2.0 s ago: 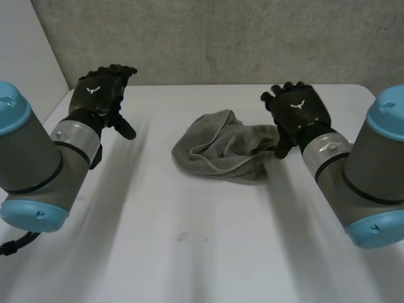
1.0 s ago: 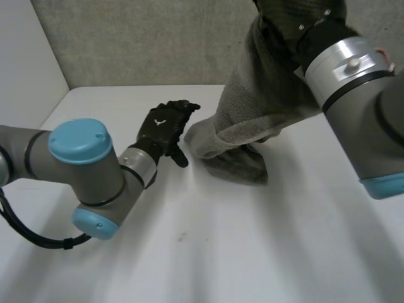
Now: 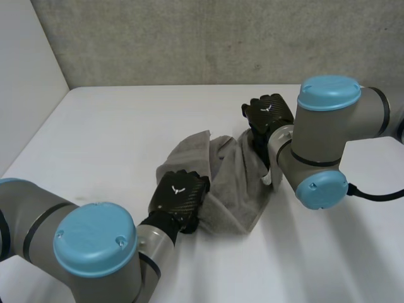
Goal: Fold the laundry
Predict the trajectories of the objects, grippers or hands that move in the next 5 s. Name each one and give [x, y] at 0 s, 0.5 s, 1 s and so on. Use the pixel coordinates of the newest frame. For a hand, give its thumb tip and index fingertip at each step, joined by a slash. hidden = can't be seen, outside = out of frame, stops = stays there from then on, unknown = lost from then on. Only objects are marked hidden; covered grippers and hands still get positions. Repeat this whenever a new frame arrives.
grey towel: [218, 182] [215, 186] [215, 186] [216, 186] [237, 161] [237, 177] [209, 174] [187, 174] [190, 181] [191, 182] [193, 176]
left robot hand: [195, 221]/[207, 188] [164, 174]/[194, 114] [176, 196]/[206, 160] [159, 203]/[192, 160] [174, 175]/[205, 122] [193, 160]/[207, 141] [169, 190]/[180, 169] [147, 205]/[159, 177] [139, 174]/[165, 125] [145, 182]/[165, 159] [131, 169]/[145, 155]
right robot hand: [261, 153]/[248, 126] [299, 185]/[278, 129] [252, 252]/[233, 195] [246, 208]/[238, 191] [283, 120]/[269, 98] [278, 150]/[265, 129] [262, 167]/[246, 145] [252, 185]/[233, 162] [258, 206]/[240, 181] [259, 210]/[240, 184] [272, 200]/[254, 176]

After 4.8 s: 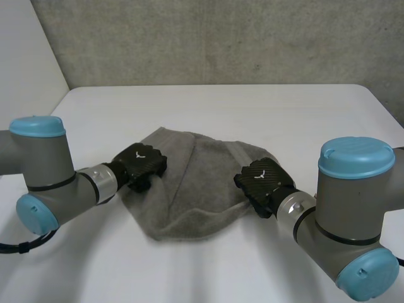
grey towel: [193, 182] [193, 167] [196, 136] [194, 117] [199, 133] [203, 149] [203, 153] [201, 151] [199, 146] [207, 159] [215, 172]
left robot hand: [148, 186]/[161, 174] [105, 145]/[121, 126] [100, 102]/[112, 78] [103, 116]/[112, 91] [108, 162]/[117, 139] [100, 175]/[109, 152] [87, 170]/[96, 147] [88, 172]/[97, 148] [90, 176]/[98, 153] [105, 166]/[114, 146] [120, 156]/[129, 139]
right robot hand: [259, 210]/[240, 184] [291, 185]/[275, 165] [289, 119]/[276, 98] [284, 113]/[268, 90] [286, 166]/[270, 141] [294, 195]/[278, 168] [299, 201]/[283, 171] [295, 183]/[284, 160] [304, 165]/[294, 148] [305, 159]/[294, 143] [305, 154]/[295, 137]

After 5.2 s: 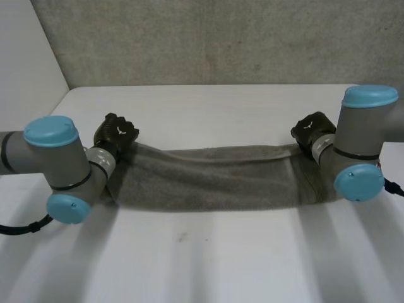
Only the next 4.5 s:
grey towel: [218, 177] [218, 169] [213, 172] [213, 172] [215, 172] [223, 173] [224, 174] [233, 175] [267, 180] [257, 184]
left robot hand: [126, 152]/[136, 136] [131, 143]/[140, 124] [100, 114]/[119, 69] [97, 157]/[112, 107] [97, 192]/[109, 142] [112, 195]/[122, 168] [120, 201]/[129, 182] [112, 198]/[120, 182] [108, 200]/[122, 154] [101, 191]/[115, 129]
right robot hand: [306, 151]/[295, 135] [307, 139]/[299, 123] [340, 114]/[323, 62] [334, 154]/[320, 120] [333, 186]/[321, 166] [346, 184]/[334, 163] [349, 183]/[336, 162] [368, 179]/[356, 158] outside [235, 150]/[215, 126]

